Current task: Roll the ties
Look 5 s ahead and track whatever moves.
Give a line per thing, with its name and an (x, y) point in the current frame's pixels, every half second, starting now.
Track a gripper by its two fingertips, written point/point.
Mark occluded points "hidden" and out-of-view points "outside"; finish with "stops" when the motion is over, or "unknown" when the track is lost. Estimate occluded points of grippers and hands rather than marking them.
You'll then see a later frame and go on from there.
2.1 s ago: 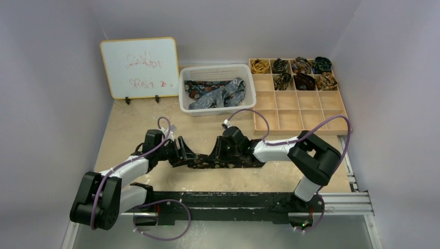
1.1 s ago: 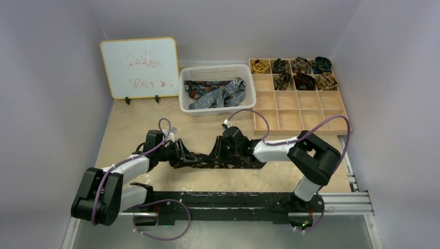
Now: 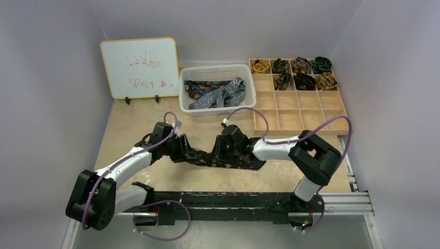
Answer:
robot's left gripper: (190, 159)/(197, 157) (189, 155)/(195, 153) (187, 154)/(194, 152) (186, 154)/(193, 152) (185, 155)/(192, 153) (188, 151)/(195, 150) (191, 150)/(199, 151) (201, 151)/(209, 153) (214, 152)/(228, 156) (218, 152)/(233, 156) (197, 145)/(215, 145)
robot's right gripper: (209, 158)/(211, 158) (209, 157)/(212, 158) (208, 153)/(211, 154) (205, 155)/(209, 156) (203, 156)/(207, 156) (204, 153)/(209, 154) (221, 139)/(230, 143) (229, 139)/(238, 144) (235, 141)/(244, 147) (232, 139)/(243, 146) (223, 144)/(233, 149)

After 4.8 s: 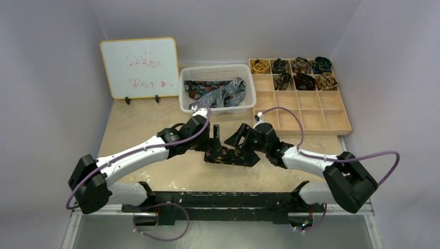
robot's left gripper: (203, 145)/(221, 146) (191, 152)/(207, 148) (189, 151)/(203, 145) (186, 156)/(200, 149) (189, 155)/(203, 149) (192, 158)/(205, 152) (193, 158)/(205, 153) (194, 157)/(205, 153) (193, 156)/(205, 153) (182, 149)/(196, 144) (177, 159)/(192, 153)
robot's right gripper: (225, 142)/(235, 147) (224, 148)/(232, 151) (221, 149)/(227, 152) (219, 148)/(227, 151) (220, 151)/(226, 153) (220, 152)/(224, 153) (218, 150)/(226, 153) (217, 153)/(225, 156) (218, 149)/(227, 152) (210, 148)/(214, 149) (209, 152)/(213, 152)

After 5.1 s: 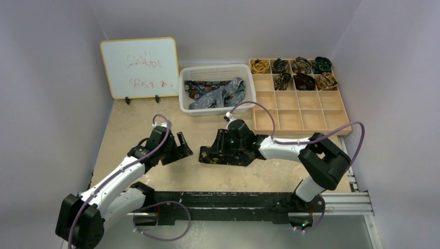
robot's left gripper: (177, 159)/(192, 153) (184, 157)/(199, 152) (188, 158)/(202, 153) (189, 158)/(202, 153) (192, 157)/(205, 153) (194, 153)/(205, 149) (195, 155)/(205, 151) (199, 158)/(206, 155) (200, 159)/(206, 156) (200, 158)/(206, 154) (196, 156)/(206, 152)
robot's right gripper: (209, 151)/(214, 151) (217, 152)/(224, 153) (221, 153)/(227, 155) (221, 156)/(225, 157) (221, 153)/(225, 155) (220, 152)/(223, 153) stops

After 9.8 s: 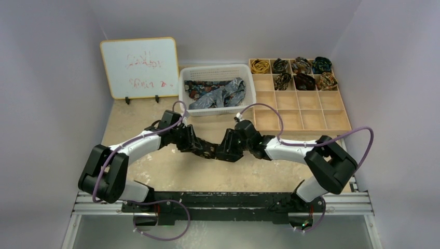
dark floral tie: (214, 150) (214, 151) (216, 150) (217, 148) (221, 148) (226, 147) (234, 148) (241, 148) stops
robot's left gripper: (197, 150)/(202, 148) (196, 147)/(201, 145) (197, 145)/(203, 144) (200, 141)/(207, 142) (204, 141)/(211, 143) (209, 141)/(222, 146) (219, 141)/(229, 145) (225, 142)/(233, 146) (225, 142)/(232, 147) (230, 143)/(238, 151) (238, 146)/(247, 157)
robot's right gripper: (217, 150)/(224, 152) (220, 153)/(225, 153) (220, 155)/(226, 156) (227, 146)/(234, 148) (237, 145)/(245, 148) (243, 140)/(251, 144) (243, 144)/(249, 147) (241, 150)/(244, 152) (240, 153)/(242, 155) (255, 142)/(259, 147) (254, 143)/(260, 150)

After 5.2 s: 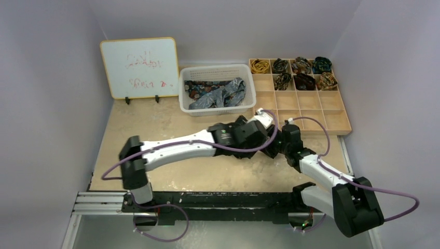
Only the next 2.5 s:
dark floral tie: (242, 147) (237, 146) (235, 146) (226, 150) stops
robot's left gripper: (236, 134)/(251, 146) (207, 129)/(223, 134) (214, 133)/(226, 135) (204, 140)/(217, 140) (204, 141)/(215, 140) (204, 144)/(214, 142)
robot's right gripper: (251, 139)/(259, 148) (244, 140)/(253, 146) (241, 144)/(250, 147) (230, 149)/(237, 149) (226, 147)/(235, 146) (228, 147)/(238, 145)

